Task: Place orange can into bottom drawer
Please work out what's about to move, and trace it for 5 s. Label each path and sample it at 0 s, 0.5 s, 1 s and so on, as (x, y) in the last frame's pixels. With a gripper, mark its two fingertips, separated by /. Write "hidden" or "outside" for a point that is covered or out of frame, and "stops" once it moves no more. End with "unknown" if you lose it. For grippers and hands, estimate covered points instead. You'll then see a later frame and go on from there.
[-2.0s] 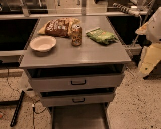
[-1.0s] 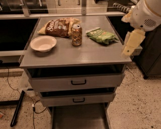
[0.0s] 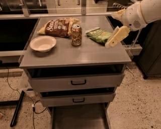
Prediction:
robot gripper with yellow fingers: (107, 47)/(111, 15) (100, 45)/(105, 15) (89, 42)/(94, 14) (84, 40)/(89, 15) (80, 40)/(87, 17) (78, 40)/(86, 18) (77, 39)/(84, 19) (76, 38)/(82, 21) (75, 35)/(77, 25) (75, 33)/(78, 26) (75, 33)/(78, 26)

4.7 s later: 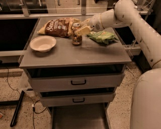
orange soda can: (77, 34) (77, 34) (80, 34) (85, 34) (91, 36) (100, 44) (106, 55) (108, 66) (107, 75) (106, 79) (102, 92)
robot gripper with yellow fingers: (75, 33)/(78, 26) (75, 33)/(78, 26) (78, 33)/(81, 25) (83, 33)/(86, 25) (90, 36)/(93, 26) (100, 46)/(102, 34) (106, 58)/(108, 44) (108, 70)/(111, 56) (106, 77)/(109, 64) (105, 82)/(108, 69) (101, 95)/(104, 84)

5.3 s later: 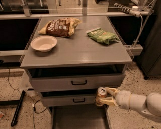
orange soda can: (101, 97) (100, 100) (100, 101) (97, 109) (93, 119) (89, 120) (88, 117) (89, 113) (91, 111) (89, 112) (88, 114)
robot gripper with yellow fingers: (99, 100)/(103, 89) (99, 103)/(102, 93) (98, 104)/(102, 95) (95, 113)/(99, 102) (91, 122)/(95, 112) (87, 123)/(92, 114) (87, 120)/(90, 111) (88, 116)/(91, 108) (90, 114)/(93, 105) (88, 115)/(91, 106) (87, 118)/(89, 109)

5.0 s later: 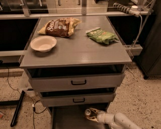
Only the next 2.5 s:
orange soda can: (88, 114) (87, 117) (86, 120) stops
robot gripper with yellow fingers: (87, 118)/(89, 109) (86, 121)/(88, 112) (85, 125)/(87, 116) stops

